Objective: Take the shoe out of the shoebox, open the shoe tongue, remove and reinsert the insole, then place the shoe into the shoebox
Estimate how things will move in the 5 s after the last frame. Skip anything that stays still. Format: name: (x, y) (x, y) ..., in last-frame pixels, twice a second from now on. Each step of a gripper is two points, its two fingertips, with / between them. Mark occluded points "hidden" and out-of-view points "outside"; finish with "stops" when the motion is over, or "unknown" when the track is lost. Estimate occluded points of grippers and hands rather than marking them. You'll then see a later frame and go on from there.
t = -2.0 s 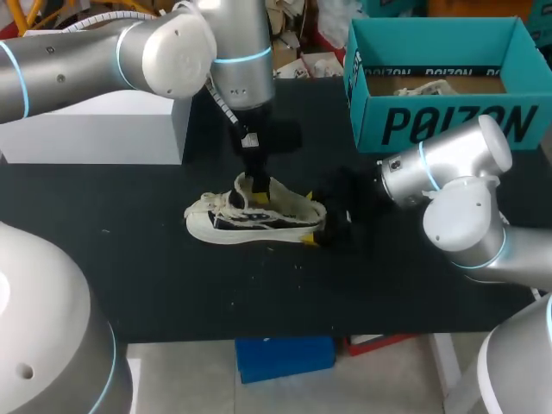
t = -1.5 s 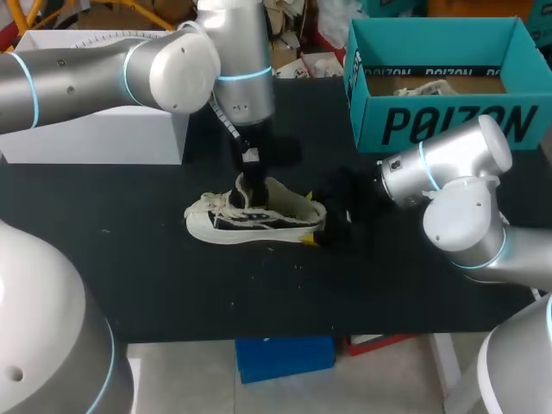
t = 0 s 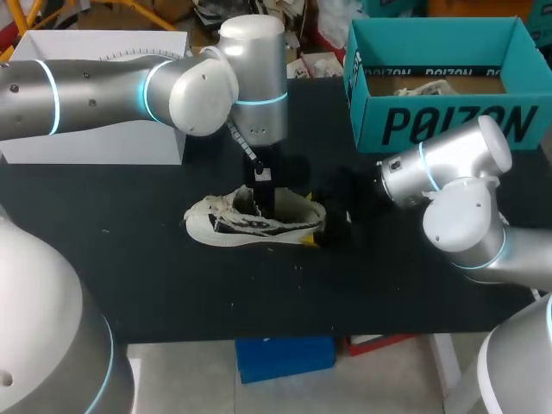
robot's left gripper: (270, 230)/(270, 237) (267, 229)/(268, 243) (261, 226)/(262, 239) (261, 227)/(262, 240) (260, 225)/(262, 238) (260, 224)/(262, 235) (264, 232)/(264, 234) (263, 227)/(263, 228) (260, 219)/(260, 220) (268, 223)/(268, 224) (274, 215)/(276, 233)

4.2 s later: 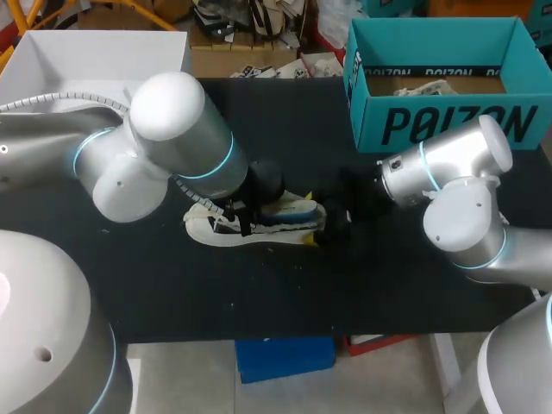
blue and white insole: (262, 216) (264, 217) (265, 218) (266, 219) hidden hidden (270, 206) (276, 182) (277, 160) (274, 153) (280, 150)
robot's left gripper: (261, 221)/(261, 223) (273, 224)/(273, 226) (274, 211)/(278, 240) (284, 213)/(287, 235) (298, 211)/(300, 231) (301, 226)/(302, 229) (292, 207)/(293, 211) (302, 171)/(303, 175) (284, 143)/(284, 147) (279, 130)/(278, 133) (279, 121)/(279, 123)

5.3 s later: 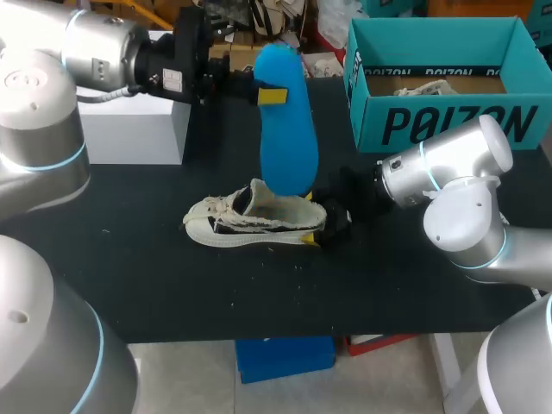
robot's left gripper: (287, 93)/(286, 96) (284, 79)/(283, 81) stops
robot's right gripper: (300, 240)/(300, 211) (300, 240)/(300, 211) (303, 238)/(303, 208) (325, 236)/(322, 202) (334, 230)/(332, 195) (328, 225)/(325, 190) (320, 224)/(318, 190) (313, 223)/(311, 188) (310, 222)/(308, 187) (315, 221)/(314, 186) (319, 225)/(319, 191)

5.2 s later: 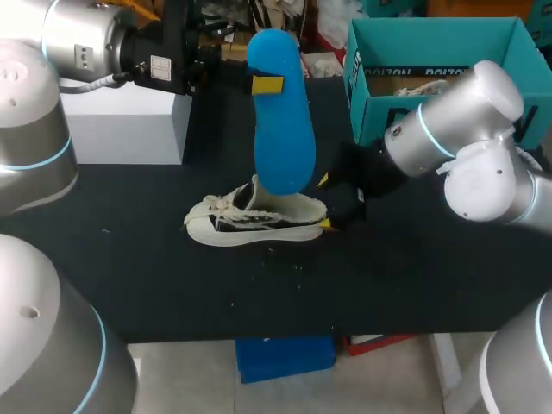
white and black sneaker: (255, 216) (255, 216) (255, 216) (255, 216) (255, 216) (255, 216) (255, 216) (255, 215) (257, 205) (265, 173) (289, 159)
robot's right gripper: (320, 226)/(320, 192) (321, 231)/(321, 198) (322, 233)/(323, 200) (320, 218)/(318, 183) (301, 207)/(299, 174) (285, 202)/(281, 170) (273, 203)/(268, 172) (272, 195)/(270, 184) (270, 190)/(270, 189) (281, 156)/(281, 155) (301, 142)/(302, 141)

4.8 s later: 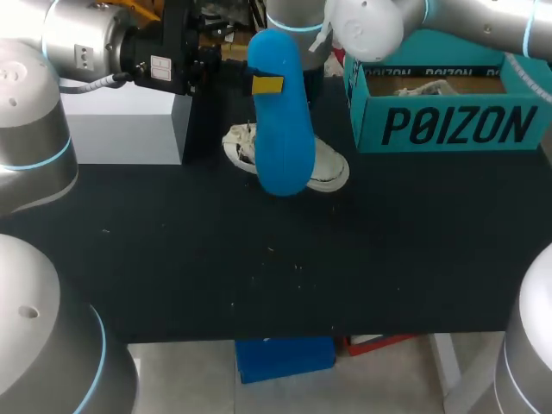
white and black sneaker: (285, 157) (293, 162) (287, 167) (284, 181) (285, 189) (286, 192) (287, 195) stops
robot's right gripper: (298, 140)/(298, 140) (303, 147)/(303, 147) (300, 158)/(301, 158) (298, 175)/(299, 175) (296, 190)/(296, 190) (295, 199)/(302, 199) (286, 186)/(322, 195) (305, 161)/(338, 178) (314, 162)/(341, 183) (331, 151)/(344, 178) (333, 142)/(341, 169)

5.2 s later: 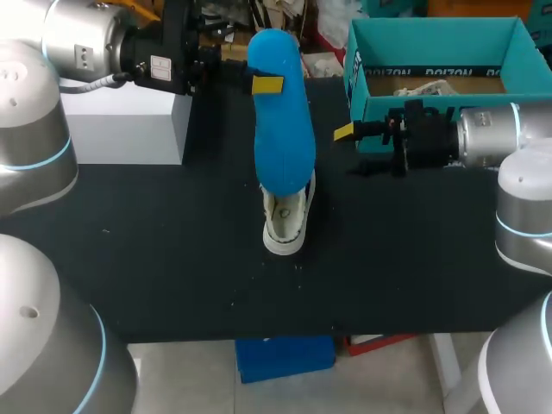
blue and white insole: (283, 116) (285, 108) (278, 150) (275, 163) (278, 179) (269, 232) (267, 241) (269, 248) (266, 235) (265, 218) (277, 193)
robot's left gripper: (283, 81)/(282, 83) (287, 81)/(286, 84) (286, 145)/(285, 149) (279, 153)/(278, 158) (283, 176)/(281, 181) (272, 244)/(271, 248) (269, 258)/(268, 262) (272, 278)/(271, 281) (266, 283)/(265, 285) (269, 254)/(268, 255) (281, 225)/(280, 227)

